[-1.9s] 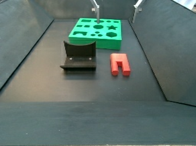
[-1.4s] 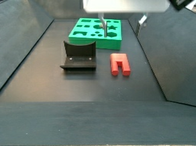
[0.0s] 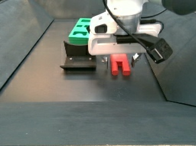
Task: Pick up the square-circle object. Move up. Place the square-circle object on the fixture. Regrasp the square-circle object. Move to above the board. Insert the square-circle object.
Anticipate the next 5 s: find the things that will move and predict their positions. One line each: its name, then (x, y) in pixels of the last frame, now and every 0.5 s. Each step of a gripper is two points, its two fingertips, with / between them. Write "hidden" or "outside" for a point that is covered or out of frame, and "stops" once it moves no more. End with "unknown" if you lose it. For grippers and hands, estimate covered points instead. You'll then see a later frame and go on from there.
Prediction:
red square-circle peg: (120, 63) (121, 63) (121, 63) (120, 63) (118, 61) (118, 56) (119, 46) (120, 36) (122, 25) (120, 12) (109, 3)
gripper: (108, 68)/(130, 66) (113, 70)/(135, 70) (108, 71)/(130, 71) (114, 71)/(124, 71) (112, 69)/(122, 69) (112, 63)/(122, 63) (112, 54)/(123, 55) (113, 44)/(124, 45) (115, 33)/(127, 33) (114, 20)/(127, 20) (102, 11)/(115, 12)

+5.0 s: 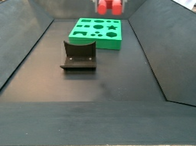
red square-circle peg: (109, 3) (98, 1) (89, 2) (82, 7) (79, 12) (80, 26) (80, 42) (79, 52) stops
gripper: (102, 11)/(115, 12) (91, 8)/(103, 8) (82, 10)/(95, 11) (74, 19)/(87, 19) (72, 19)/(84, 18) (74, 37)/(86, 36) (75, 52)/(85, 52) (74, 60)/(84, 60) (67, 53)/(89, 53) (64, 38)/(88, 38) (63, 18)/(88, 17)

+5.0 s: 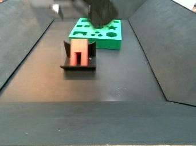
red square-circle peg: (79, 52) (79, 52) (79, 52) (79, 52) (79, 52) (79, 52) (79, 52) (79, 52) (79, 52) (81, 47) (83, 33)
gripper: (63, 18)/(88, 17) (64, 5)/(89, 4) (64, 6)/(90, 4) (64, 6)/(90, 4) (64, 5)/(91, 4) (64, 4)/(91, 2) (66, 17)/(93, 14) (69, 35)/(93, 33) (70, 48)/(92, 46) (76, 49)/(86, 48) (78, 32)/(88, 32)

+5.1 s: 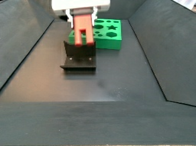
red square-circle peg: (83, 29) (86, 8) (88, 0) hidden hidden hidden hidden hidden hidden hidden (110, 9)
gripper: (79, 28)/(89, 27) (80, 8)/(91, 7) outside outside outside outside outside outside outside (105, 1)/(112, 1) (106, 7)/(113, 7)

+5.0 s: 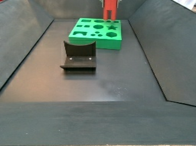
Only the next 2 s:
red square-circle peg: (110, 9) (113, 11) (115, 11) (113, 12) (114, 17)
gripper: (106, 7)/(113, 7) (109, 9)/(116, 9) (111, 9)/(118, 9) (109, 10)/(116, 11) (110, 16)/(117, 16)

